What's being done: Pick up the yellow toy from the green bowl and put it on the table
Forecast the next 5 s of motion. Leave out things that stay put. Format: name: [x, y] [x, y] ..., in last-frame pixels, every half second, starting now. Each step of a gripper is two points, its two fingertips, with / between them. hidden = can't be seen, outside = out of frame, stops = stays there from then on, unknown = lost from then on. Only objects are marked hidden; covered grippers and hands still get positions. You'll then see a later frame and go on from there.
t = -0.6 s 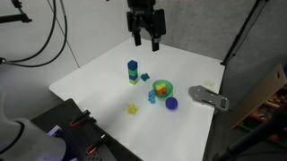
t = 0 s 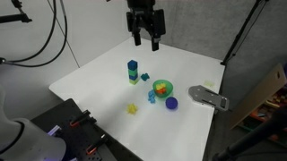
gripper: [155, 51]/[139, 46] [159, 50]/[143, 45] [165, 53]/[152, 45] [168, 61]/[156, 52] [170, 70]/[158, 62] [170, 73]/[160, 66] [169, 79]/[159, 73] [165, 86]/[157, 79] [165, 91]/[157, 84] [164, 91]/[157, 85] [163, 88]/[160, 86]

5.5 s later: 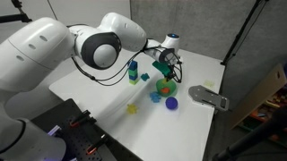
yellow toy: [166, 80] [162, 70] [159, 60] [152, 64] [144, 76] [142, 89] [144, 100] [143, 100] stops
gripper: [167, 81]/[165, 80] [169, 68]/[167, 66] [162, 57]/[160, 55] [154, 61]/[152, 60] [145, 76]/[142, 74] [140, 87]/[137, 85] [145, 86]/[136, 81] [150, 72]/[139, 67] [149, 60]/[137, 56] [143, 49]/[131, 46] [139, 40]/[127, 36]

